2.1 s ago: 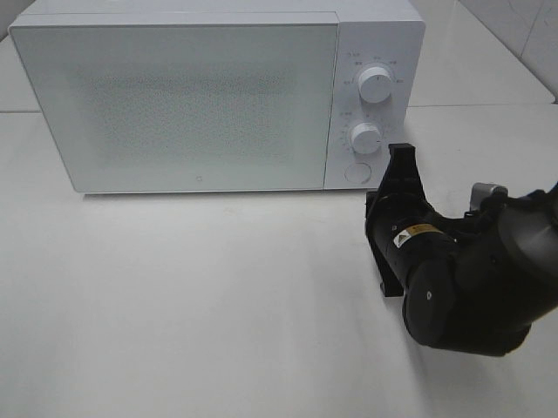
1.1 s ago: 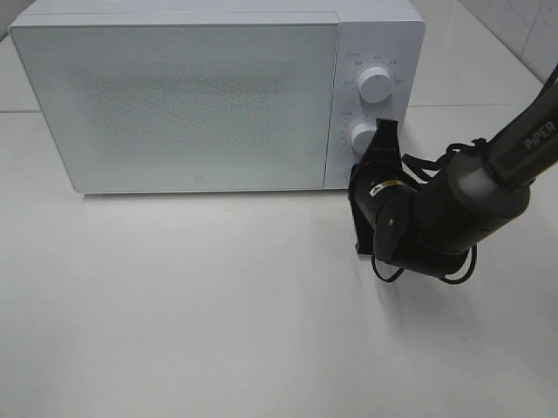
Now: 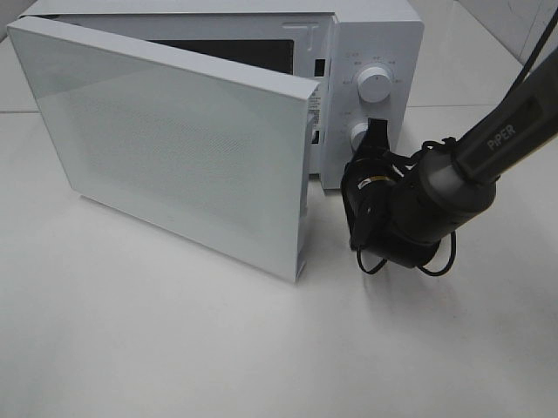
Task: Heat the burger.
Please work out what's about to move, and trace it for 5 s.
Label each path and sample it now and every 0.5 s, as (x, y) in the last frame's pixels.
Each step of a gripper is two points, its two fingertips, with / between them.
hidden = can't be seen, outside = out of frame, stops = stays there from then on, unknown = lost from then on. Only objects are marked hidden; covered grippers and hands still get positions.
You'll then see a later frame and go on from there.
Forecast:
white microwave door: (168, 144) (132, 178) (121, 186) stops
right gripper: (353, 166)/(353, 171) (353, 166)/(353, 171) (356, 165)/(356, 169) (379, 168)/(379, 172) (402, 181)/(402, 187) (385, 204)/(383, 209) (363, 218)/(361, 225) (340, 198)/(340, 210) (371, 174)/(367, 183) (381, 184)/(381, 197) (376, 184)/(376, 201)

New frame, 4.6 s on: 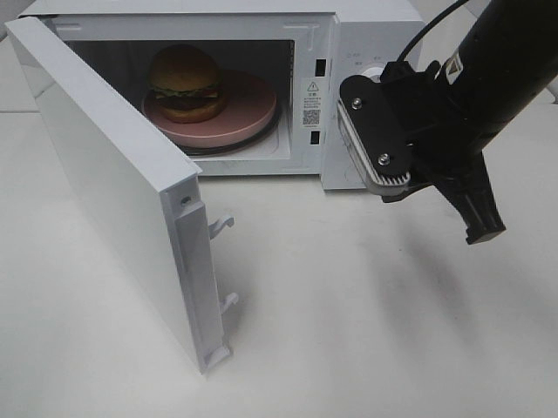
pink plate: (210, 109) (210, 109) (210, 109) (210, 109) (210, 109) (210, 109) (210, 109) (210, 109) (210, 110) (206, 115) (201, 121)
burger: (187, 84) (187, 84) (187, 84) (187, 84) (187, 84) (186, 84) (185, 84) (184, 84) (184, 85) (177, 92) (169, 99)
right gripper: (384, 186)/(384, 199) (374, 184)/(374, 202) (364, 181)/(364, 204) (317, 147)/(318, 174) (273, 135)/(275, 166) (248, 133)/(251, 165) (237, 132)/(239, 162) (225, 131)/(227, 158) (221, 136)/(222, 153) (221, 144)/(222, 153) (224, 149)/(225, 158)

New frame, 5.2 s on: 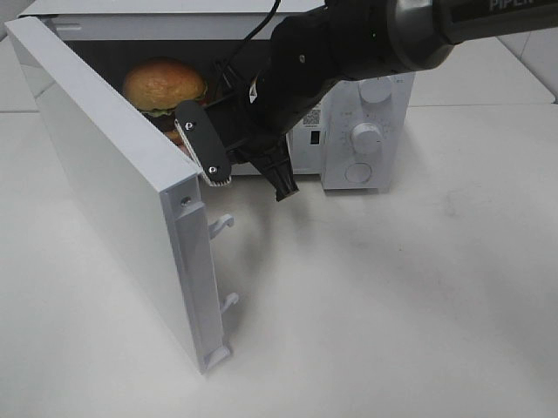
pink plate: (199, 123) (208, 126) (219, 136) (234, 144) (261, 152) (296, 162) (359, 174) (470, 174) (531, 160) (556, 150) hidden
burger: (167, 101) (178, 101) (186, 110) (198, 116) (226, 119) (259, 120) (314, 126) (425, 122) (512, 114) (556, 109) hidden
right gripper: (226, 151)/(227, 160) (241, 155)/(242, 165) (254, 167)/(255, 177) (275, 175)/(276, 186) (303, 192)/(308, 208) (339, 211)/(346, 230) (406, 229)/(414, 250) (510, 230)/(518, 254) outside outside outside

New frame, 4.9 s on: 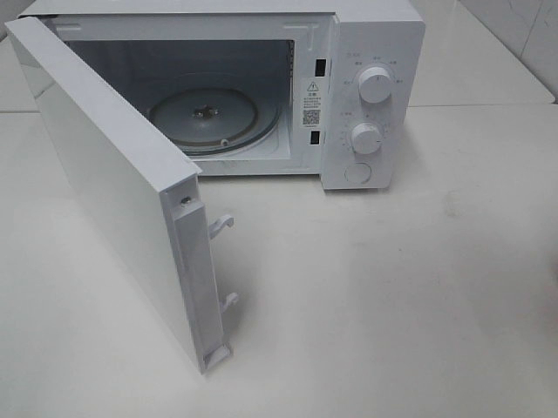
right gripper: outside outside (556, 292)/(556, 310) (556, 300)/(556, 319) (556, 312)/(556, 329) (556, 312)/(556, 335) (556, 310)/(556, 341) (551, 306)/(549, 349) (553, 292)/(548, 331) (556, 299)/(553, 336) (556, 309)/(556, 346)

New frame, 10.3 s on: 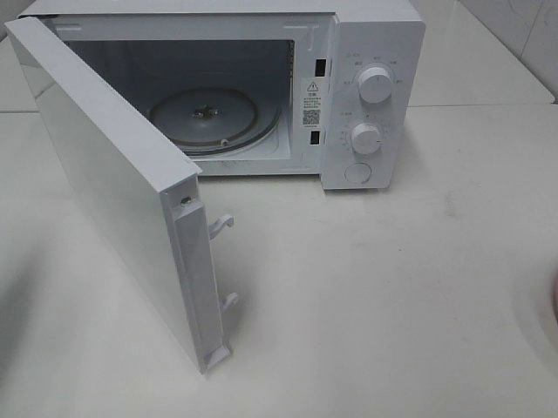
white microwave door: (121, 186) (121, 186) (121, 186) (178, 126) (180, 112) (180, 108) stops
left gripper: outside (2, 151)/(7, 160) (75, 156)/(80, 163) (157, 119)/(162, 125) (200, 83)/(206, 86) (236, 83)/(242, 86) (269, 77)/(276, 81) (259, 84)/(265, 87) (210, 174)/(218, 179) (67, 186)/(74, 190) outside

